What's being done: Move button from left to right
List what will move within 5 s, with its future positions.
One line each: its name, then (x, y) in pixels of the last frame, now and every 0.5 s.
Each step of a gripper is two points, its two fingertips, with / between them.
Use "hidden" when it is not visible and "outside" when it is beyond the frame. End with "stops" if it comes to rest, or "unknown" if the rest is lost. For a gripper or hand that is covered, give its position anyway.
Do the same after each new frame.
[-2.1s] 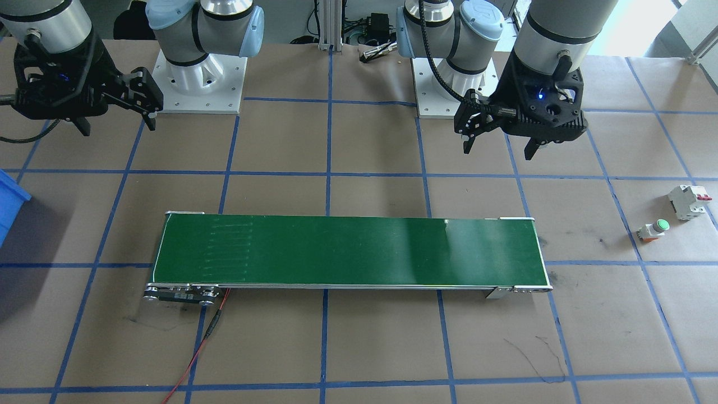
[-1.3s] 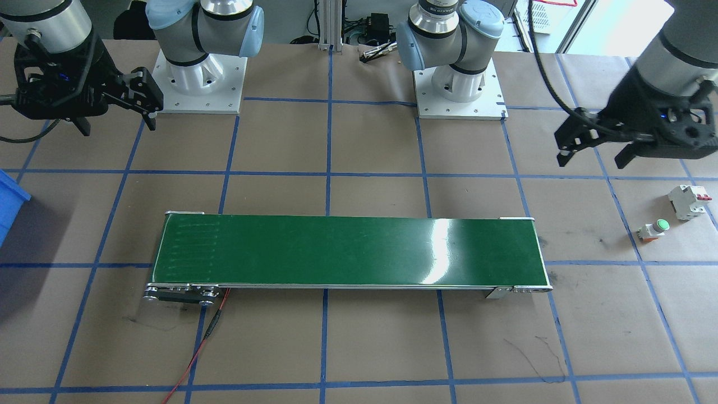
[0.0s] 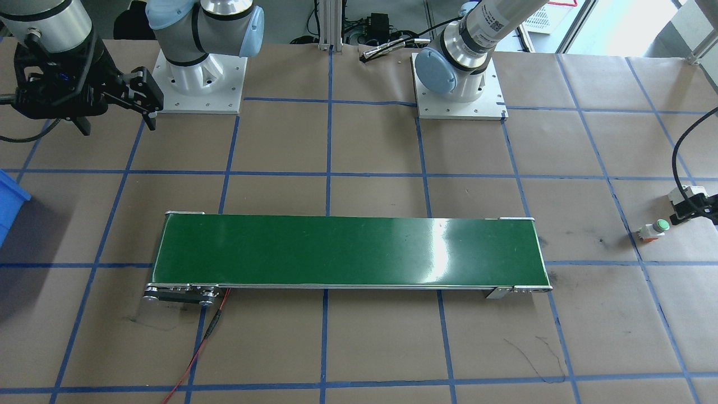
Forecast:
green push button: (653, 231) (653, 231) (653, 231) (652, 231) (630, 236) (608, 240) (584, 245) (546, 257) (533, 254) (521, 251) (505, 249)
right gripper: (673, 223)/(717, 229) (661, 228)/(700, 232) (649, 232)/(681, 236) (637, 237)/(663, 239) (616, 241)/(641, 243) (595, 245)/(619, 247) (572, 250)/(595, 252) (536, 260)/(559, 263) (526, 255)/(551, 259) (516, 250)/(543, 255) (505, 239)/(538, 245)

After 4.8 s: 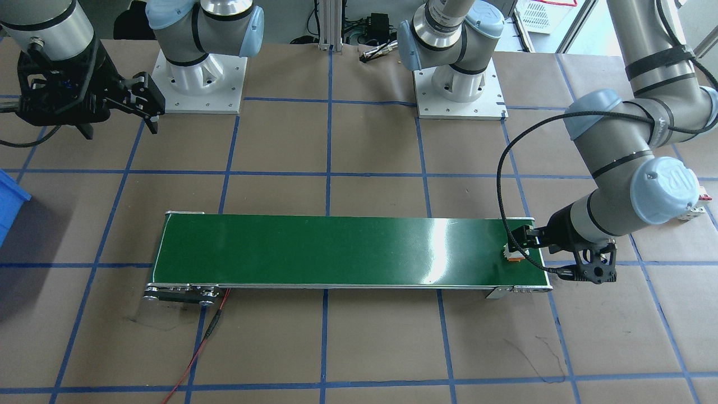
green push button: (514, 249) (494, 249) (474, 249) (450, 248) (426, 248) (403, 248) (380, 248) (357, 247) (334, 247) (310, 247) (286, 246)
left gripper: (91, 139)/(155, 132) (94, 148)/(158, 140) (97, 158)/(161, 150) (117, 207)/(175, 198) (136, 226)/(193, 216) (154, 244)/(209, 234) (156, 245)/(210, 235) (157, 245)/(210, 235) (157, 244)/(211, 234) (163, 244)/(217, 234) (185, 245)/(237, 235)
right gripper: (510, 247)/(538, 252) (497, 230)/(538, 236) (485, 214)/(537, 220) (485, 211)/(537, 216) (485, 209)/(540, 213) stops

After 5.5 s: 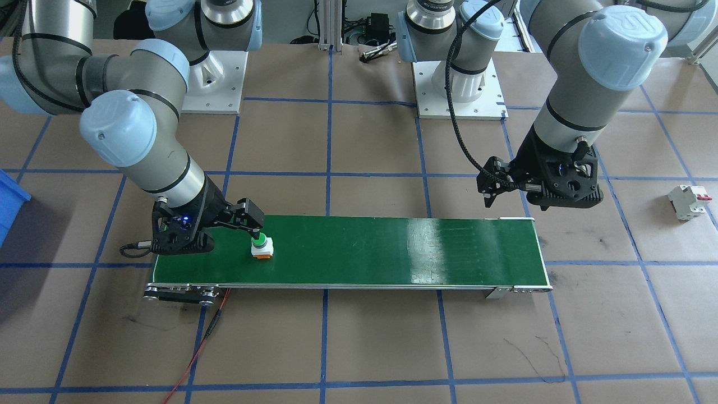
green push button: (261, 246) (244, 246) (205, 245) (115, 243) (24, 241) hidden hidden hidden hidden hidden hidden
left gripper: (208, 247)/(258, 237) (217, 248)/(250, 241) (197, 248)/(218, 243) (107, 244)/(127, 239) (16, 241)/(37, 235) outside outside outside outside outside outside
right gripper: (487, 206)/(543, 210) (487, 207)/(543, 210) (487, 208)/(543, 211) (487, 208)/(544, 211) (487, 208)/(544, 211) (487, 207)/(544, 210) (488, 207)/(544, 210) (488, 206)/(544, 210) (488, 206)/(544, 210) (487, 199)/(544, 203) (485, 188)/(543, 192)

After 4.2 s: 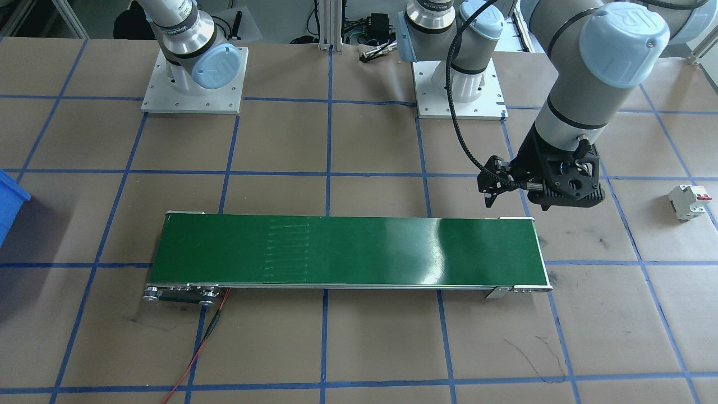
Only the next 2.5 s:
left gripper: outside outside outside (48, 125)/(116, 115) (79, 134)/(148, 126) (111, 142)/(181, 138)
right gripper: (488, 206)/(544, 210) (486, 195)/(543, 199) (485, 184)/(542, 188) (484, 176)/(542, 181) stops

